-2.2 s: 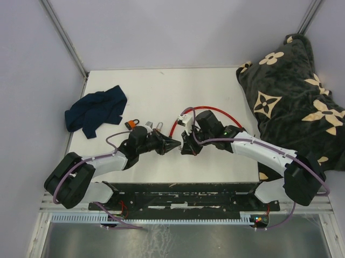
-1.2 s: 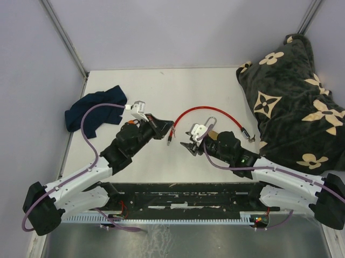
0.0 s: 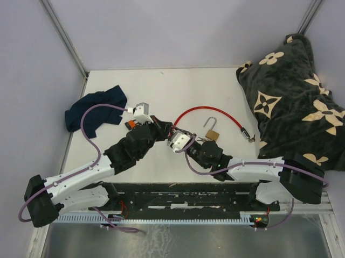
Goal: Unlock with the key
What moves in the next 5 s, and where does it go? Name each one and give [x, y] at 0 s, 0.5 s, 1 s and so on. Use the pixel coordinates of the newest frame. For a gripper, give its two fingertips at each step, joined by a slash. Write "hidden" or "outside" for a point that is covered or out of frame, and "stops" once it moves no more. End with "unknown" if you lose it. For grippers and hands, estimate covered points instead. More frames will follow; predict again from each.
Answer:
robot's left gripper: [171, 122]/[171, 122] [168, 123]/[173, 122] [162, 117]/[169, 116] [173, 121]/[176, 123] [173, 123]/[173, 123] [169, 122]/[169, 122] [167, 121]/[167, 121] [168, 122]/[168, 122] [169, 122]/[169, 122] [168, 122]/[168, 122] [161, 121]/[168, 121]

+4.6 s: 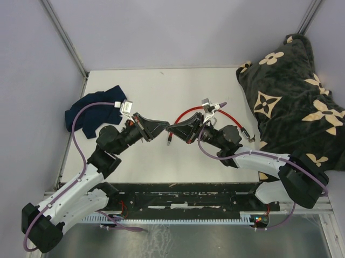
small silver keys: [168, 127] [174, 127] [183, 135] [189, 138] [190, 139] [190, 140] [186, 140] [180, 144] [177, 142] [176, 140] [176, 139]
small brass padlock: hidden hidden [158, 128] [158, 128] [157, 128] [157, 128] [161, 128] [166, 128] [170, 128] [172, 129] [173, 130]
robot's left gripper: [168, 122]/[168, 122] [160, 122]/[168, 122] [150, 127]/[165, 127] [149, 126]/[161, 128] [150, 130]/[160, 133] [154, 131]/[158, 132] [158, 137]/[163, 137] [166, 133]/[170, 131] [169, 132]/[172, 129] [172, 133]/[174, 130] [173, 135]/[176, 131]
robot's right gripper: [167, 128]/[167, 128] [175, 127]/[175, 127] [184, 135]/[184, 135] [192, 138]/[192, 138] [192, 139]/[192, 139] [193, 141]/[193, 141] [191, 140]/[191, 140] [181, 145]/[181, 145] [180, 143]/[180, 143] [178, 140]/[178, 140] [177, 139]/[177, 139]

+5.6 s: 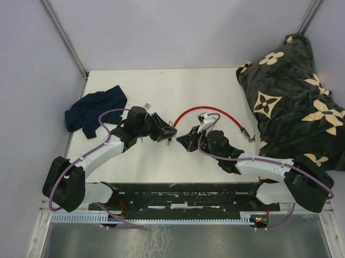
small silver keys: [176, 138] [176, 137] [178, 136] [177, 135] [177, 134] [179, 134] [180, 141] [178, 151] [178, 149] [188, 143] [192, 142]
small brass padlock: [173, 130] [173, 130] [174, 129] [172, 128] [172, 124] [175, 123] [180, 129] [180, 139] [180, 139] [191, 136] [196, 135]
robot's left gripper: [173, 134]/[176, 131] [174, 134]/[177, 131] [176, 136]/[179, 132] [175, 134]/[177, 130] [176, 129]/[178, 126] [178, 128]/[180, 127] [180, 135]/[183, 137] [180, 143]/[183, 145] [177, 143]/[181, 144] [187, 139]/[191, 140] [189, 136]/[199, 139]
robot's right gripper: [178, 137]/[178, 137] [178, 137]/[178, 137] [178, 135]/[178, 135] [178, 133]/[178, 133] [178, 130]/[178, 130] [181, 131]/[182, 130] [190, 135]/[194, 133] [185, 134]/[189, 132] [206, 135]/[219, 133] [221, 137]/[235, 136] [220, 137]/[235, 136]

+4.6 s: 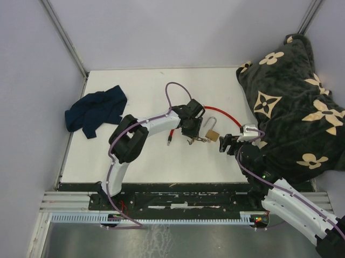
orange padlock: hidden hidden [132, 124] [132, 124] [132, 125] [134, 125] [143, 128] [154, 131] stops
black-headed keys: hidden hidden [138, 135] [138, 135] [138, 135] [139, 136] [141, 138] [142, 140] [143, 140] [143, 142] [151, 148]
robot's left gripper: [192, 137]/[197, 138] [184, 133]/[196, 135] [138, 125]/[151, 124] [126, 119]/[139, 118] [128, 125]/[141, 125] [128, 127]/[137, 127] [139, 132]/[147, 131] [147, 131]/[159, 128] [132, 139]/[143, 134] [139, 140]/[142, 138] [149, 149]/[149, 149]
robot's right gripper: [221, 137]/[235, 136] [220, 137]/[235, 136] [219, 137]/[233, 137] [217, 138]/[231, 137] [215, 142]/[229, 140] [214, 141]/[228, 140] [214, 142]/[228, 140] [213, 143]/[226, 142] [211, 144]/[225, 142] [211, 143]/[224, 141] [207, 145]/[219, 142]

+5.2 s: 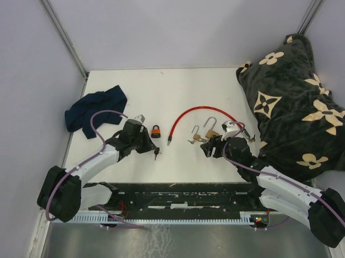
black-headed keys: [156, 152] [170, 158] [175, 162] [174, 163] hidden [169, 160] [171, 157] [175, 154] [171, 151] [172, 144] [171, 140]
robot's left gripper: [155, 147]/[155, 147] [168, 152]/[169, 152] [160, 154]/[170, 152] [149, 157]/[158, 152] [148, 157]/[156, 151] [144, 156]/[152, 150] [156, 150]/[161, 146] [165, 147]/[168, 146] [170, 147]/[173, 147] [172, 145]/[172, 145] [173, 124]/[173, 124]
robot's right gripper: [201, 145]/[212, 143] [190, 146]/[200, 144] [179, 153]/[189, 148] [174, 166]/[181, 157] [175, 168]/[178, 158] [175, 162]/[175, 160] [175, 160]/[175, 160] [175, 154]/[175, 154] [171, 152]/[171, 152] [171, 152]/[173, 149] [180, 139]/[186, 130]

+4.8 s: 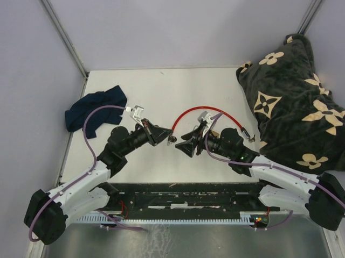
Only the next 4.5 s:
black-headed keys: [172, 139] [170, 142] [169, 143] [170, 143] [172, 144] [172, 147] [176, 146] stops
robot's left gripper: [172, 130]/[172, 130] [176, 126]/[176, 126] [174, 134]/[174, 134] [174, 134]/[174, 134] [174, 136]/[174, 136] [172, 135]/[172, 135] [176, 135]/[176, 135] [172, 132]/[172, 132] [172, 131]/[172, 131] [155, 129]/[169, 129]
robot's right gripper: [176, 144]/[182, 137] [180, 136]/[187, 129] [173, 138]/[180, 133] [173, 141]/[178, 135] [177, 138]/[179, 137] [178, 140]/[183, 136] [173, 144]/[176, 137] [173, 142]/[174, 139] [172, 140]/[172, 140] [179, 141]/[179, 141]

